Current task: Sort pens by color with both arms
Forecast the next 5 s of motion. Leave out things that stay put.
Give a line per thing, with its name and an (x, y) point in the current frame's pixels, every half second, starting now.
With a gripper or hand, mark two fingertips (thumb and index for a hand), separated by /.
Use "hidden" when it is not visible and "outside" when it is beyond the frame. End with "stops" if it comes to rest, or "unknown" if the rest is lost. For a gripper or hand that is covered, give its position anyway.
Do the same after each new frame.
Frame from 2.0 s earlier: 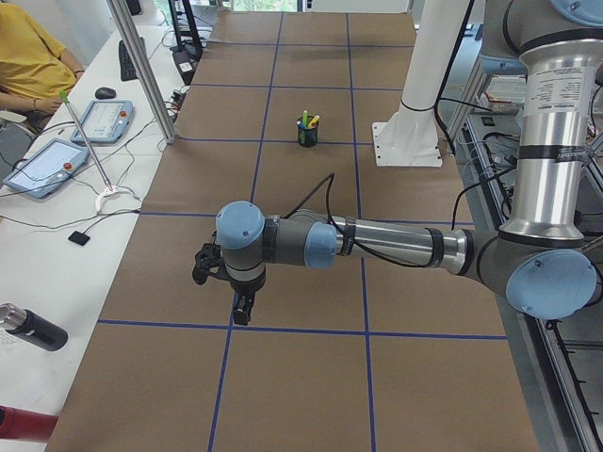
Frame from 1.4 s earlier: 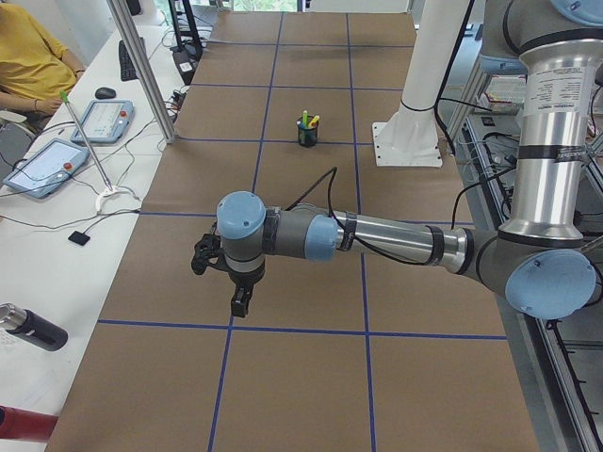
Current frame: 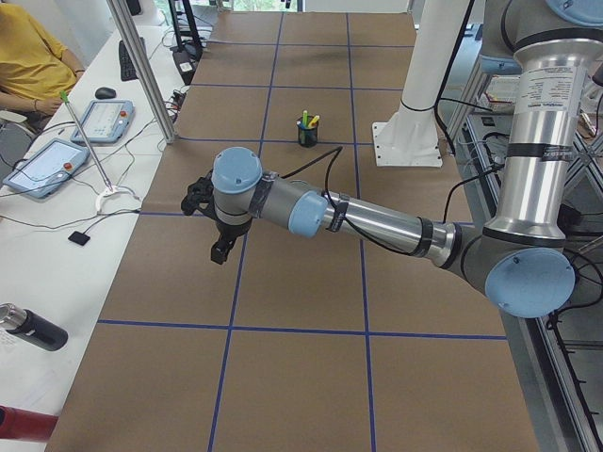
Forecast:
robot's left gripper: (222, 253)/(239, 224) (222, 223)/(235, 195) (228, 203)/(239, 177) (235, 193)/(244, 168) (242, 188)/(250, 165) stops
robot's right gripper: (287, 10)/(282, 4) (281, 20)/(279, 16) (278, 35)/(279, 31) (286, 61)/(289, 57) (296, 79)/(300, 72) (299, 93)/(304, 84) (296, 107)/(301, 96) (300, 117)/(301, 106) (300, 123)/(300, 113) (299, 127)/(298, 118) (297, 128)/(297, 120)

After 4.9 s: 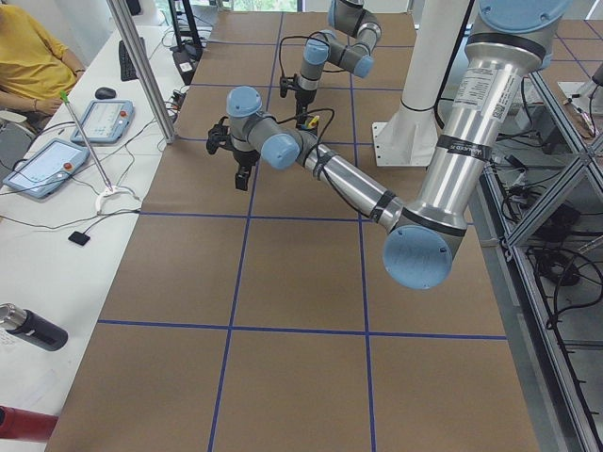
blue marker: (305, 131) (305, 131) (305, 131) (304, 129) (299, 118) (275, 105) (251, 93) (230, 83) (218, 86) hidden hidden
robot's right gripper: (297, 128)/(297, 120) (297, 128)/(296, 121) (297, 127)/(297, 123) (296, 121)/(296, 118) (285, 97)/(285, 95) (271, 78)/(271, 75) (245, 72)/(246, 70) (219, 72)/(220, 70) (208, 71)/(210, 69) (215, 83)/(218, 79) (221, 89)/(224, 82)

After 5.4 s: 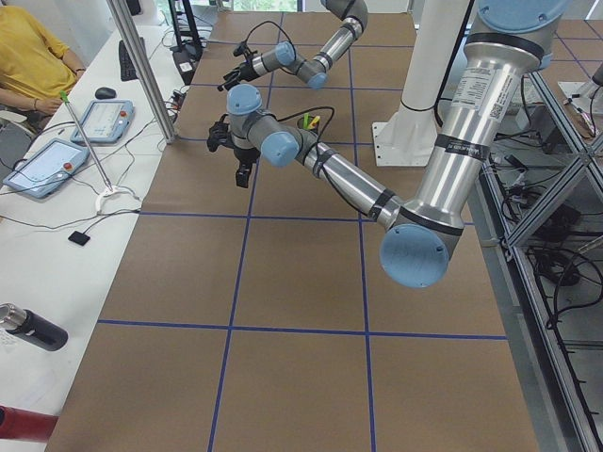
robot's left gripper: (245, 187)/(253, 164) (247, 173)/(254, 151) (272, 144)/(274, 123) (300, 125)/(299, 108) (308, 124)/(308, 112) (310, 129)/(312, 118) (314, 130)/(317, 121) (317, 130)/(320, 123) (317, 130)/(319, 124) (317, 128)/(318, 124) (318, 122)/(319, 119)
robot's right gripper: (219, 89)/(225, 79) (222, 85)/(228, 76) (246, 80)/(250, 70) (267, 71)/(269, 60) (271, 67)/(273, 57) stops

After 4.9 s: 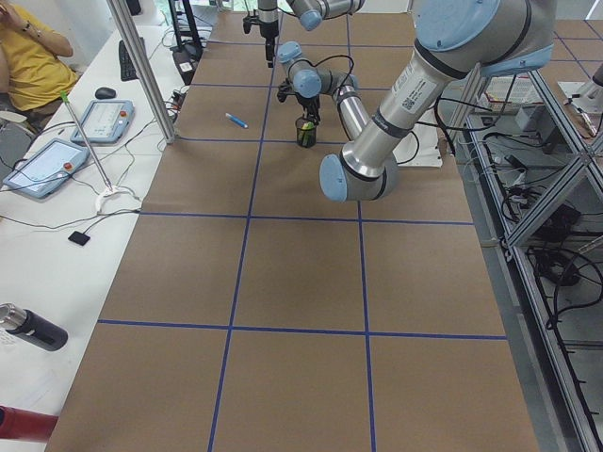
white marker with red cap: (307, 130) (301, 114) (289, 104) (264, 107) (238, 111) (225, 118) (226, 125) (230, 126) stops
robot's left gripper: (317, 123)/(319, 120) (318, 112)/(319, 108) (305, 100)/(306, 96) (278, 102)/(278, 98) (246, 112)/(247, 109) (232, 119)/(233, 116) (232, 122)/(235, 114) (233, 122)/(237, 105) (240, 120)/(244, 102) (249, 129)/(254, 111) (260, 140)/(268, 121)
robot's right gripper: (271, 68)/(273, 57) (272, 68)/(273, 57) (271, 67)/(273, 57) (271, 67)/(273, 57) (271, 67)/(273, 57) (271, 67)/(273, 57) (271, 67)/(273, 57) (271, 67)/(272, 57) (271, 66)/(273, 56) (275, 67)/(277, 58) (285, 80)/(287, 72)

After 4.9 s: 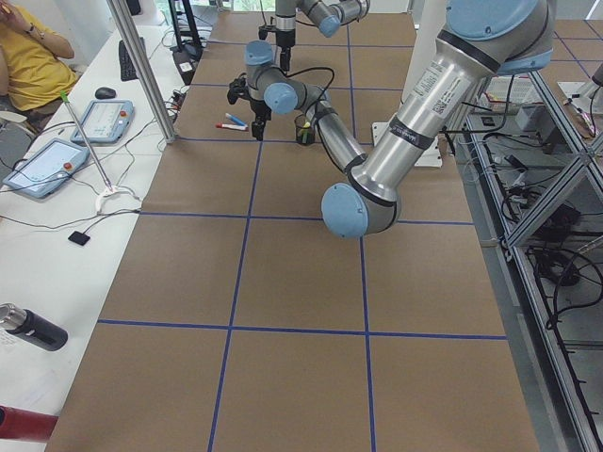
green marker: (307, 125) (307, 125) (307, 125) (307, 125) (307, 125) (307, 125) (307, 125) (307, 125) (308, 115) (310, 98) hidden
robot's right gripper: (284, 78)/(286, 70) (296, 97)/(298, 91) (304, 108)/(305, 103) (306, 115)/(306, 112) (308, 116)/(308, 113) (308, 116)/(308, 113) (309, 116)/(309, 114) (309, 115)/(309, 114) (310, 106)/(310, 105) (310, 88)/(310, 87) (290, 82)/(291, 81)

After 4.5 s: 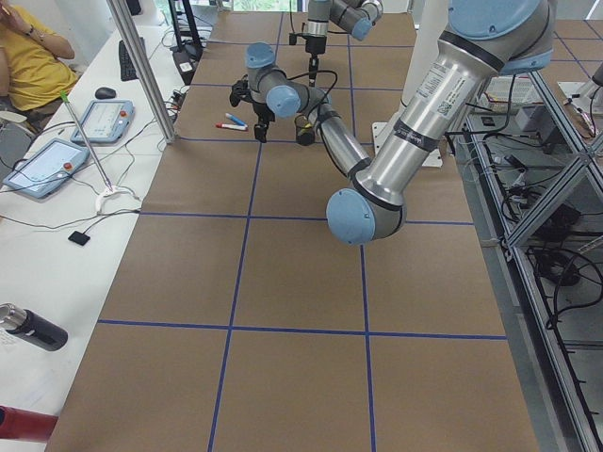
green marker: (310, 98) hidden hidden hidden (219, 123) (225, 137) (232, 154) (231, 159) (229, 164) stops
human hand on the right: (2, 13)/(3, 7) (2, 13)/(3, 7) (2, 13)/(3, 7) (2, 13)/(3, 7) (2, 13)/(3, 7) (2, 13)/(3, 7) (2, 13)/(3, 7) (2, 13)/(3, 7) (2, 13)/(3, 7) (12, 19)/(12, 16) (31, 31)/(28, 34)
robot's left gripper: (263, 142)/(272, 122) (264, 141)/(272, 121) (265, 140)/(274, 120) (266, 143)/(275, 124) (261, 150)/(272, 130) (260, 150)/(271, 131) (261, 150)/(272, 130) (264, 142)/(270, 121) (279, 128)/(282, 107) (291, 124)/(294, 105) (301, 126)/(303, 112)
robot's right gripper: (310, 87)/(310, 86) (289, 82)/(290, 81) (253, 85)/(254, 84) (227, 97)/(229, 95) (225, 114)/(226, 112) (232, 126)/(235, 121) (229, 125)/(234, 116) (227, 111)/(235, 101) (239, 90)/(245, 81) (257, 76)/(260, 66) (265, 71)/(267, 61)

